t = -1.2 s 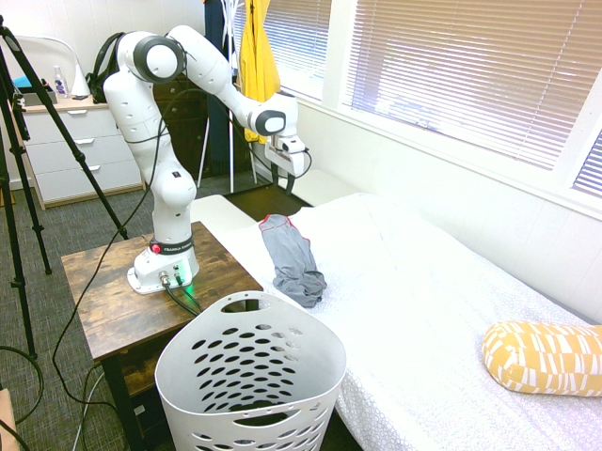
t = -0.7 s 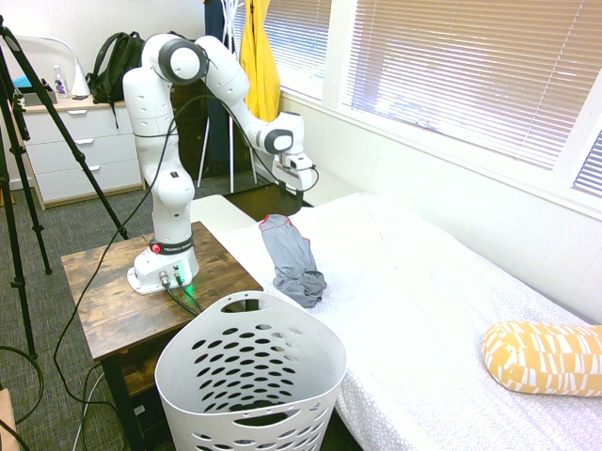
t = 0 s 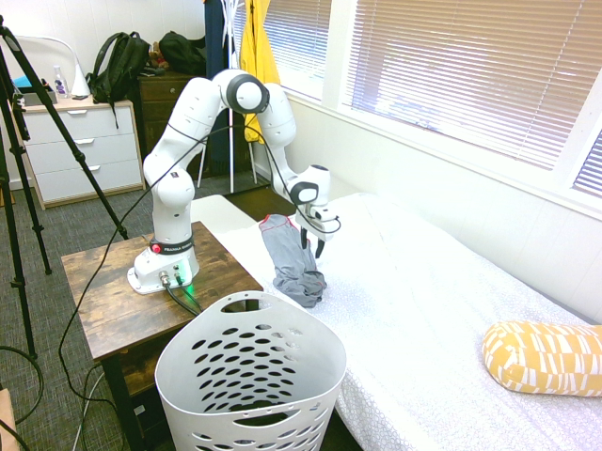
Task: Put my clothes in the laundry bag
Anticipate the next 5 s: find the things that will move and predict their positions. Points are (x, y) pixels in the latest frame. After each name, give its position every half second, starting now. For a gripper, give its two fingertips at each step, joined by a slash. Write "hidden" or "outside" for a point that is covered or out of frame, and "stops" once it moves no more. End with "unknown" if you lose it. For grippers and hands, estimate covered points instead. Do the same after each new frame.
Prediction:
gray shirt with red trim: (293, 260) (293, 260) (293, 260) (293, 260) (293, 260) (293, 260) (293, 260) (296, 260) (312, 242) (338, 221) (322, 181)
gripper: (319, 257)/(307, 248) (321, 273)/(310, 263) (318, 282)/(306, 271) (314, 289)/(302, 278) (313, 290)/(301, 279) (311, 288)/(304, 282) (308, 284)/(307, 282) (315, 251)/(315, 251) (334, 189)/(333, 189) (348, 128)/(348, 128) (343, 72)/(343, 72)

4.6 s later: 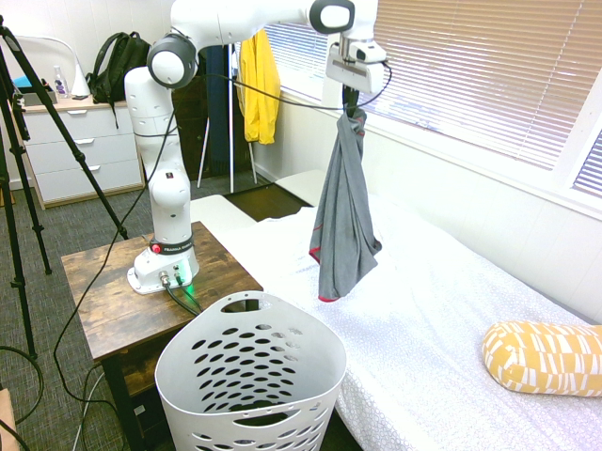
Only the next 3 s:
gray shirt with red trim: (344, 217) (317, 172) (311, 178) (301, 268) (289, 348) (270, 391) (262, 408)
gripper: (348, 117)/(348, 117) (339, 65)/(339, 65) (304, 36)/(304, 36) (306, 129)/(306, 129) (299, 265)/(299, 265) (261, 315)/(263, 310) (294, 295)/(295, 282)

